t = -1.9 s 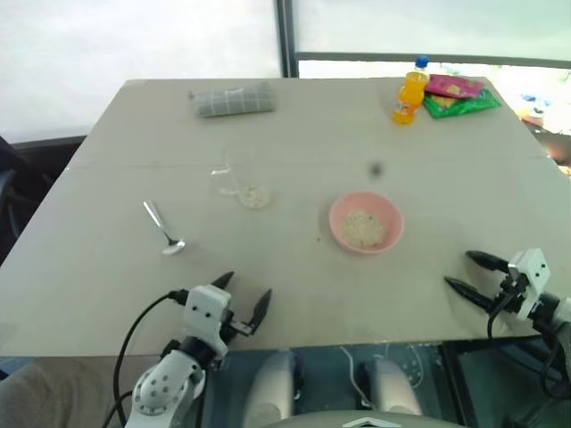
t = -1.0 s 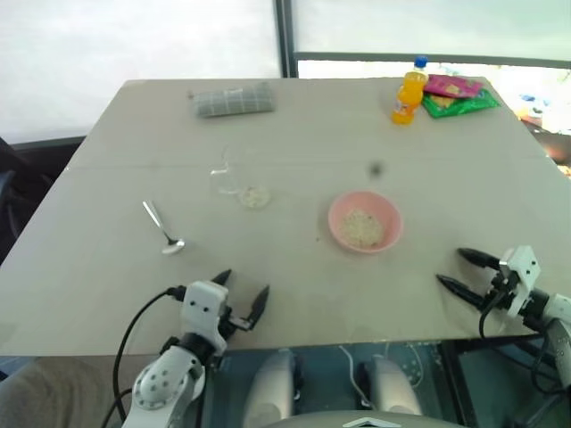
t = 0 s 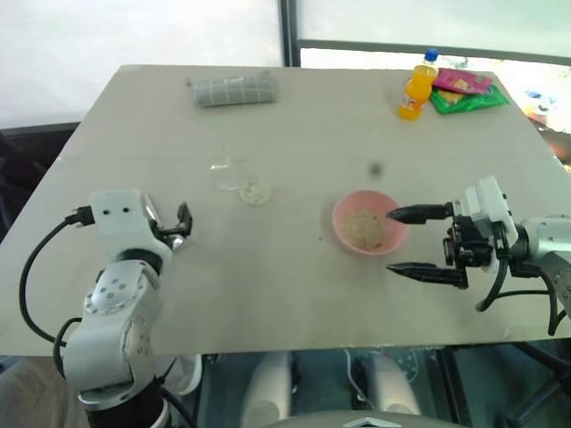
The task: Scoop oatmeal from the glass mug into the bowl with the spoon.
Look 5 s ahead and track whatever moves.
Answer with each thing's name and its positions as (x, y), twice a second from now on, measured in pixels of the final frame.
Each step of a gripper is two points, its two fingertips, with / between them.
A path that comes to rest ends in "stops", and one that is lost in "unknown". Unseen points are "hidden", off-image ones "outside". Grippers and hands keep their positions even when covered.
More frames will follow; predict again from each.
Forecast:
metal spoon: (165, 229) (167, 224) (167, 219) (145, 171) (236, 183) (317, 206) (330, 209) (328, 212) (347, 190) (371, 163) (381, 156)
left gripper: (136, 202)/(185, 202) (146, 215)/(182, 213) (161, 226)/(174, 222) (144, 177)/(152, 174) (230, 190)/(236, 192) (306, 213)/(310, 218) (315, 215)/(322, 222) (300, 204)/(320, 226) (249, 195)/(277, 212) (188, 185)/(223, 192) (189, 170)/(222, 175)
right gripper: (385, 267)/(385, 215) (381, 267)/(383, 216) (377, 267)/(382, 216) (379, 256)/(384, 208) (374, 216)/(384, 175) (349, 183)/(363, 161) (332, 171)/(343, 167) (341, 176)/(346, 172) (372, 157)/(374, 152) (408, 132)/(408, 126) (423, 128)/(421, 120)

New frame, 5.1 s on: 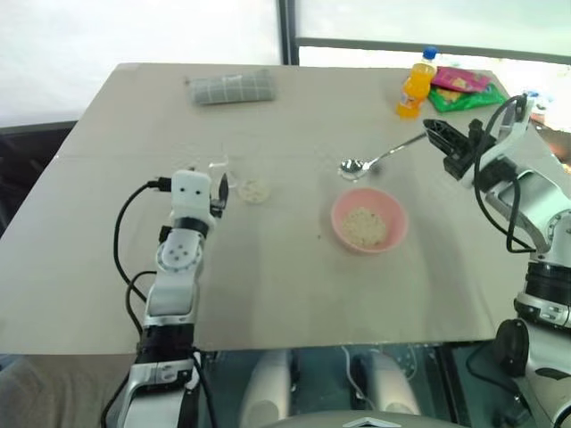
metal spoon: (383, 156) (385, 160) (376, 131) (352, 113) (331, 138) (327, 157) (341, 155) (352, 147) (362, 143) (376, 146) (393, 143)
glass mug: (244, 174) (242, 175) (268, 170) (307, 162) (314, 158) (314, 165) (315, 170) (313, 176) (313, 172) (320, 173) (321, 172)
left gripper: (193, 167)/(225, 172) (209, 155)/(216, 160) (240, 151)/(247, 156) (289, 134)/(295, 139) (299, 125)/(304, 129) (301, 129)/(307, 134) (298, 134)/(303, 139) (289, 141)/(294, 146) (288, 134)/(293, 138) (301, 134)/(306, 140) (304, 134)/(308, 139)
right gripper: (425, 128)/(423, 120) (426, 132)/(425, 124) (416, 99)/(416, 90) (373, 72)/(376, 66) (327, 105)/(331, 98) (328, 128)/(334, 123) (360, 124)/(364, 120) (386, 114)/(387, 109) (399, 112)/(400, 106) (418, 122)/(418, 114) (437, 122)/(438, 114)

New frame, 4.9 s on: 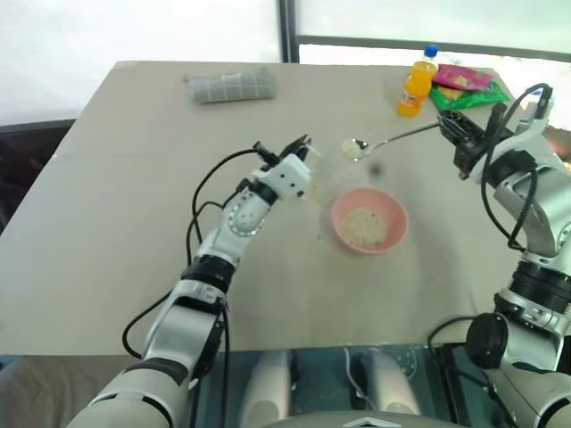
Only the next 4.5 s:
metal spoon: (393, 139) (395, 157) (398, 175) (380, 185) (377, 131) (343, 112) (329, 160) (320, 177) stops
glass mug: (323, 173) (311, 167) (300, 161) (295, 160) (299, 167) (310, 176) stops
left gripper: (307, 134)/(311, 139) (291, 133)/(296, 138) (274, 132)/(280, 136) (267, 133)/(273, 137) (270, 140)/(277, 144) (286, 147)/(292, 152) (286, 150)/(295, 155) (277, 154)/(292, 162) (256, 180)/(276, 191) (219, 238)/(256, 258)
right gripper: (439, 120)/(440, 111) (430, 131)/(432, 123) (421, 141)/(425, 135) (382, 153)/(387, 145) (393, 88)/(396, 82) (359, 69)/(364, 64) (330, 86)/(354, 81) (337, 90)/(366, 85) (385, 139)/(412, 130) (431, 244)/(458, 225)

